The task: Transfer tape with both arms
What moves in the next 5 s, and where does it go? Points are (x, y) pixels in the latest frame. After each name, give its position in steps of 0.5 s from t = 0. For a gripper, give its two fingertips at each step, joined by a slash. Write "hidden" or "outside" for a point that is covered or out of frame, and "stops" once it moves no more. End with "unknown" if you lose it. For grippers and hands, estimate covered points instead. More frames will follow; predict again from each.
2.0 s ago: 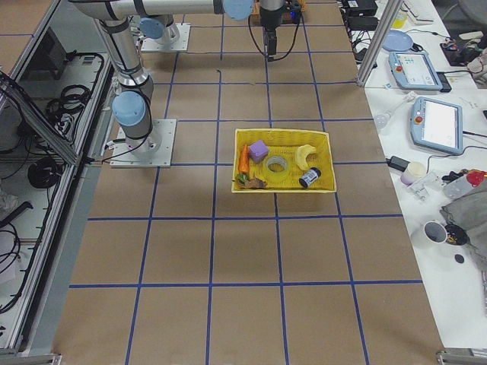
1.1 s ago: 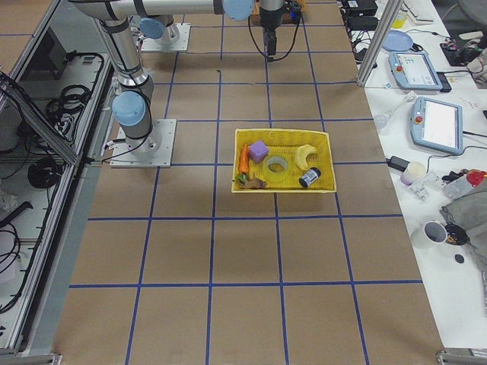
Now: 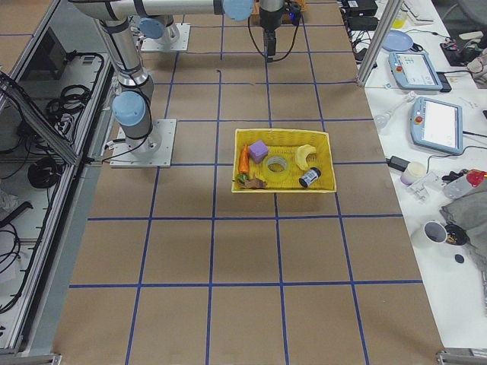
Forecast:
yellow tape roll: (276, 167) (276, 167) (276, 167) (276, 167) (276, 167) (276, 167) (276, 167) (276, 167) (276, 167) (279, 163) (286, 154)
robot's right gripper: (267, 47)/(269, 62) (267, 47)/(269, 62) (267, 47)/(269, 62) (267, 47)/(270, 62) (269, 51)/(271, 65) (276, 68)/(276, 84) (283, 117)/(291, 135) (283, 158)/(296, 174) (277, 166)/(289, 181) (278, 173)/(282, 178) (291, 170)/(294, 174)

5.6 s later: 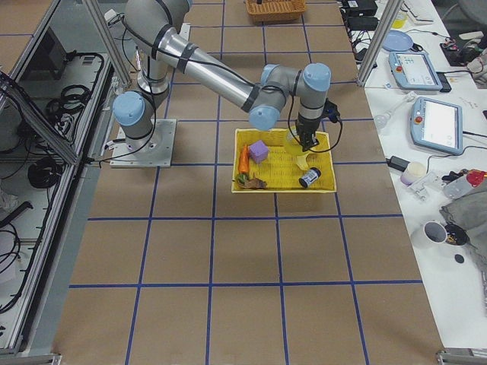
yellow tape roll: (295, 143) (294, 114) (293, 84) (289, 77) stops
robot's left gripper: outside/(260, 5) outside/(260, 5) outside/(260, 5) outside/(260, 5) outside/(260, 6) outside/(260, 6) outside/(263, 6) (274, 12)/(274, 21) (283, 37)/(284, 46) (285, 54)/(286, 63) (288, 63)/(289, 72)
robot's right gripper: (304, 132)/(306, 135) (298, 98)/(299, 102) (294, 82)/(295, 85) (288, 78)/(289, 81) (287, 80)/(288, 85) (290, 63)/(293, 76) (283, 46)/(285, 59) (268, 40)/(268, 54) stops

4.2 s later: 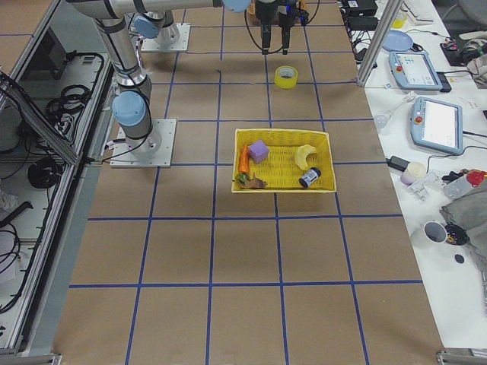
yellow tape roll: (286, 77) (286, 77) (286, 76) (288, 70) (291, 42) (283, 7) hidden hidden hidden hidden hidden
robot's left gripper: (284, 44)/(285, 54) (286, 58)/(287, 68) (288, 64)/(289, 73) (288, 69)/(288, 71) (290, 39)/(290, 41) (282, 1)/(282, 3) outside (272, 0)/(272, 2) outside outside outside/(271, 2)

